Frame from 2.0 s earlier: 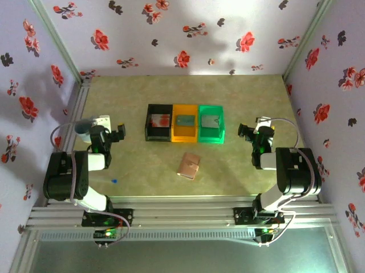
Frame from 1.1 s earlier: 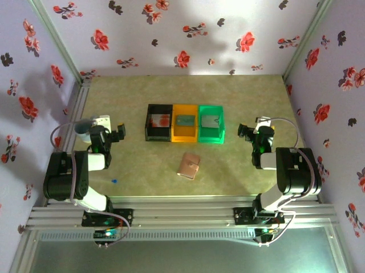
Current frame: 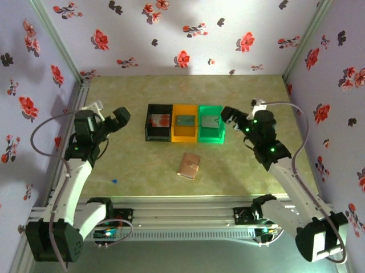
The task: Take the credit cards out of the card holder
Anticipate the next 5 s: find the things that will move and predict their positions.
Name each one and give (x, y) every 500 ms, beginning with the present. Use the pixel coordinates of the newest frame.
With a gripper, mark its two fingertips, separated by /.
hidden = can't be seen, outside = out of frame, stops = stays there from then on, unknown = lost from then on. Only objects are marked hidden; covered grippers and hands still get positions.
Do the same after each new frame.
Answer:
robot's left gripper: (111, 119)/(126, 110) (132, 147)/(150, 141) (133, 159)/(153, 154) (135, 161)/(155, 157) (136, 162)/(156, 158) (137, 162)/(157, 159) stops
robot's right gripper: (227, 108)/(244, 114) (199, 152)/(216, 154) (185, 163)/(198, 163) (185, 164)/(195, 164) (189, 164)/(197, 164) stops

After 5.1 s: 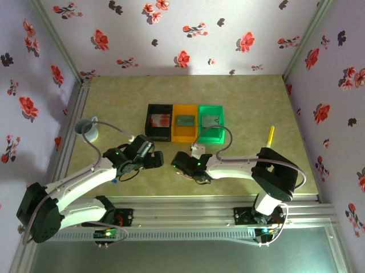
brown leather card holder: (188, 166) (188, 165) (188, 168) (186, 169) (185, 170) (185, 170) (184, 170) (183, 170) (181, 170) stops
robot's left gripper: (139, 162)/(159, 159) (139, 162)/(160, 159) (146, 166)/(166, 163) (155, 171)/(175, 169) (161, 173)/(177, 171) (161, 174)/(176, 172) (161, 174)/(177, 173) (161, 174)/(175, 173) stops
robot's right gripper: (191, 165)/(195, 165) (193, 165)/(193, 165) (193, 166)/(193, 166) (188, 168)/(188, 168) (187, 168)/(187, 168) (188, 166)/(188, 166) (186, 167)/(193, 168) (182, 168)/(189, 168) (183, 170)/(190, 170) (184, 171)/(189, 170) (184, 169)/(186, 169)

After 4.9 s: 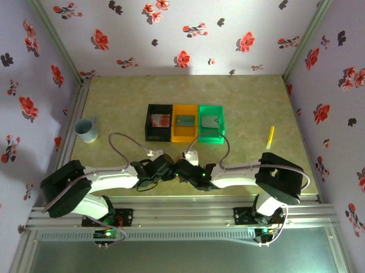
brown leather card holder: (180, 169) (180, 169) (179, 169) (178, 169) (178, 169) (177, 168) (177, 169) (176, 169) (174, 171) (180, 173) (186, 173)
robot's left gripper: (161, 174)/(173, 172) (161, 174)/(173, 172) (161, 174)/(173, 171) (158, 180)/(169, 177) (154, 180)/(166, 178) (154, 180)/(166, 177) (154, 180)/(166, 178) (156, 176)/(169, 173) (156, 172)/(168, 168) (154, 174)/(166, 170) (154, 176)/(166, 171)
robot's right gripper: (184, 170)/(186, 170) (185, 168)/(186, 169) (180, 170)/(188, 169) (178, 173)/(184, 170) (179, 172)/(185, 168) (180, 170)/(185, 167) (180, 168)/(180, 168) (181, 163)/(181, 163) (180, 160)/(180, 160) (189, 159)/(189, 159) (202, 161)/(202, 161)

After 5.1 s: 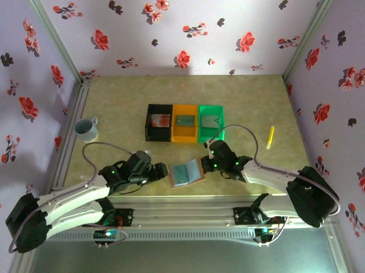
teal credit card: (180, 175) (185, 173) stops
robot's left gripper: (154, 176)/(166, 171) (160, 172)/(172, 167) (164, 171)/(177, 167) (171, 178)/(185, 174) (174, 179)/(186, 175) (173, 180)/(185, 176) (172, 180)/(182, 177) (171, 180)/(179, 178) stops
robot's right gripper: (203, 161)/(203, 161) (211, 160)/(211, 160) (212, 158)/(219, 158) (203, 157)/(207, 159) (196, 164)/(199, 166) (192, 168)/(195, 169) stops

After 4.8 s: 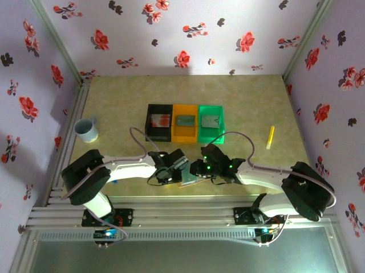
teal credit card: (187, 173) (188, 173) (188, 173) (187, 173) (187, 172) (186, 171) (187, 171) (190, 170) (189, 171) (192, 171) (195, 171)
robot's right gripper: (191, 170)/(194, 171) (192, 172)/(195, 173) (192, 172)/(194, 172) (191, 172)/(193, 172) (191, 172)/(192, 172) (191, 171)/(191, 171) (194, 171)/(194, 171) (196, 169)/(196, 169) (195, 170)/(195, 170) (197, 170)/(197, 170) (202, 171)/(202, 171)

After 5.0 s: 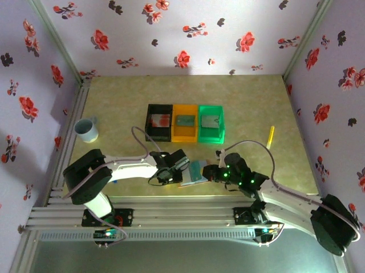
teal credit card: (195, 171) (198, 170) (197, 169) (193, 165) (192, 163) (191, 163) (190, 162) (190, 163) (183, 162) (175, 177) (172, 184)
robot's left gripper: (171, 182)/(178, 181) (172, 180)/(180, 179) (166, 167)/(176, 167) (176, 167)/(184, 167) (183, 165)/(190, 165) (186, 163)/(192, 164) (188, 164)/(191, 164) (188, 163)/(190, 164) (184, 165)/(184, 165) (171, 179)/(171, 179) (172, 183)/(172, 183)
robot's right gripper: (202, 171)/(202, 171) (205, 170)/(205, 170) (204, 169)/(204, 169) (200, 165)/(200, 165) (199, 163)/(199, 163) (198, 163)/(198, 163) (198, 163)/(198, 163) (198, 163)/(198, 163) (198, 165)/(200, 165) (193, 167)/(197, 166) (185, 176)/(186, 173)

